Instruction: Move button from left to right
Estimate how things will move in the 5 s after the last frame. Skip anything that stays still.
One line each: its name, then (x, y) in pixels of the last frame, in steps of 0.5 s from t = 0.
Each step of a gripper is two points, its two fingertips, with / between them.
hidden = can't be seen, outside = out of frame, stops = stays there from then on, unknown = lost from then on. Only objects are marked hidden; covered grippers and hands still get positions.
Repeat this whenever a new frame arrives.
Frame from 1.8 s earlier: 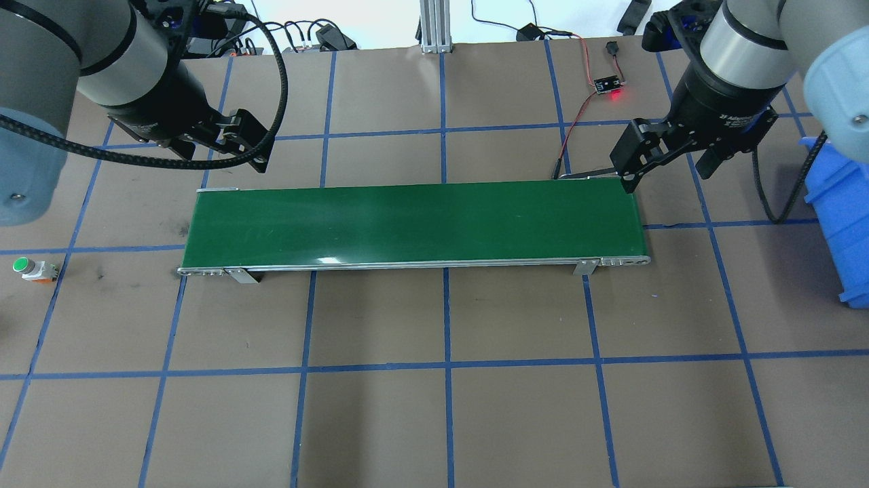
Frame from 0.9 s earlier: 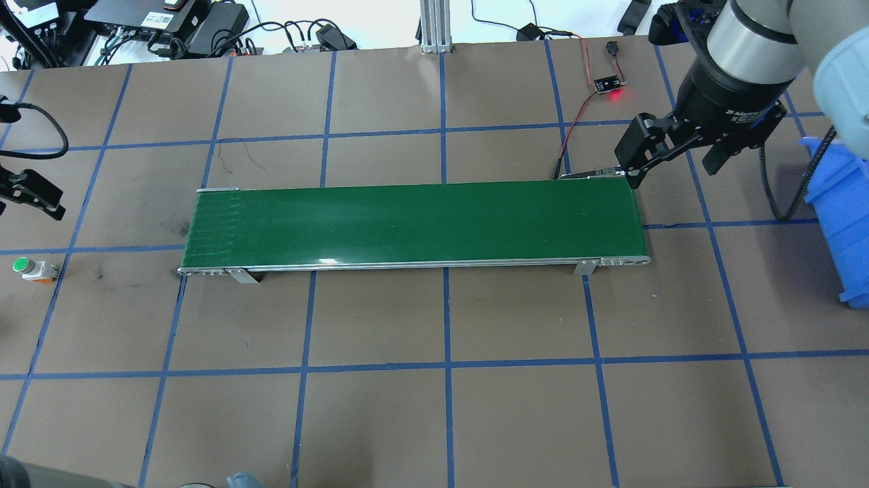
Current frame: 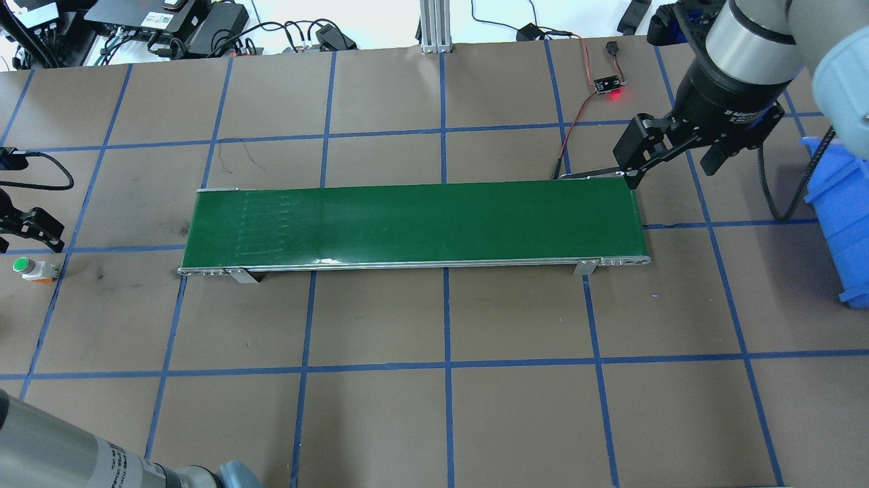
green-capped push button: (35, 270) (35, 270) (35, 270) (35, 270) (35, 270) (34, 267) (36, 224) (91, 177) (152, 176) (189, 199) (198, 208)
robot's left gripper: (3, 245)/(56, 245) outside/(38, 266) outside/(43, 278) outside/(45, 281) (15, 283)/(42, 283) (31, 281)/(31, 281) (24, 244)/(24, 244) (94, 190)/(94, 190) (161, 182)/(161, 182) (194, 207)/(194, 207) (201, 218)/(210, 218)

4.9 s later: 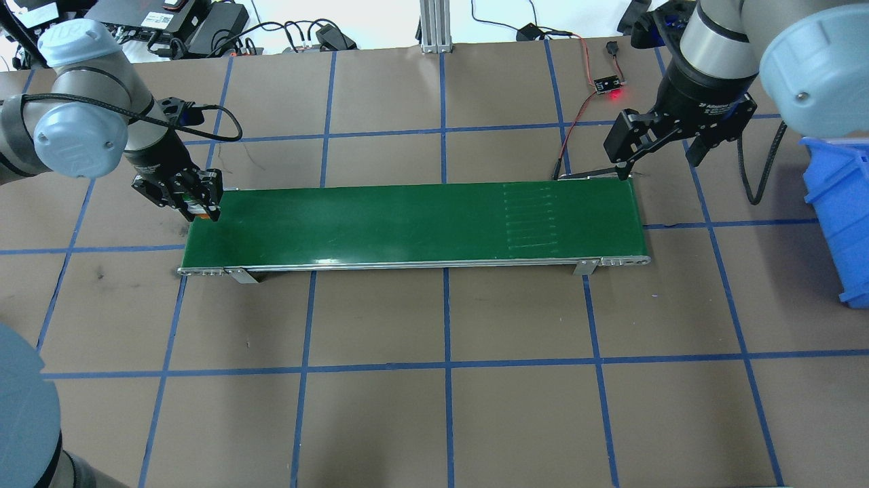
green-capped push button: (197, 207) (217, 211) (240, 214) (269, 213) (283, 213) (323, 211) (358, 210) (381, 210) (412, 209) (448, 208) (478, 207)
robot's left gripper: (201, 217)/(205, 217) (182, 217)/(231, 217) (181, 210)/(232, 211) (174, 177)/(235, 178) (170, 168)/(233, 170) (172, 166)/(235, 166) (185, 168)/(246, 166) stops
robot's right gripper: (623, 177)/(690, 164) (620, 172)/(686, 161) (620, 174)/(686, 163) (617, 169)/(682, 158) (603, 168)/(664, 159) (589, 173)/(646, 168) (578, 175)/(633, 173) (572, 179)/(626, 179) (561, 181)/(614, 184) (539, 173)/(592, 182) (524, 168)/(576, 181)

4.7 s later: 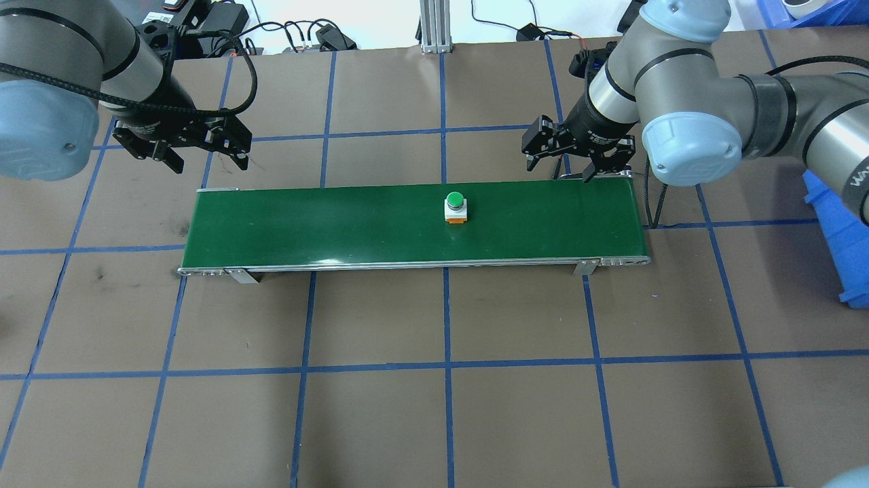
green-capped push button: (456, 207) (491, 206) (522, 205) (552, 205) (579, 205) (696, 159) hidden hidden hidden hidden hidden
robot's left gripper: (182, 167)/(244, 164) (187, 170)/(247, 167) (183, 167)/(244, 165) (178, 167)/(239, 165) (140, 161)/(208, 164) (168, 157)/(234, 159) (174, 138)/(241, 140) (171, 134)/(238, 137) stops
robot's right gripper: (530, 168)/(583, 179) (521, 168)/(571, 181) (511, 170)/(559, 183) (535, 205)/(554, 208) (578, 214)/(578, 214) (659, 170)/(659, 170) (831, 160)/(831, 160) outside outside outside outside

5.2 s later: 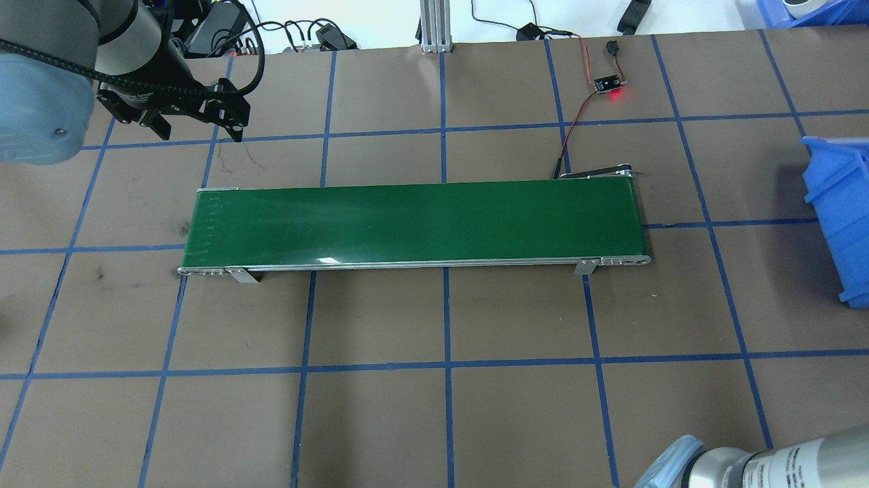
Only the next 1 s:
robot's left gripper: (168, 133)/(237, 136) (167, 134)/(236, 135) (185, 135)/(254, 136)
robot's right gripper: outside outside (729, 115)/(799, 89)

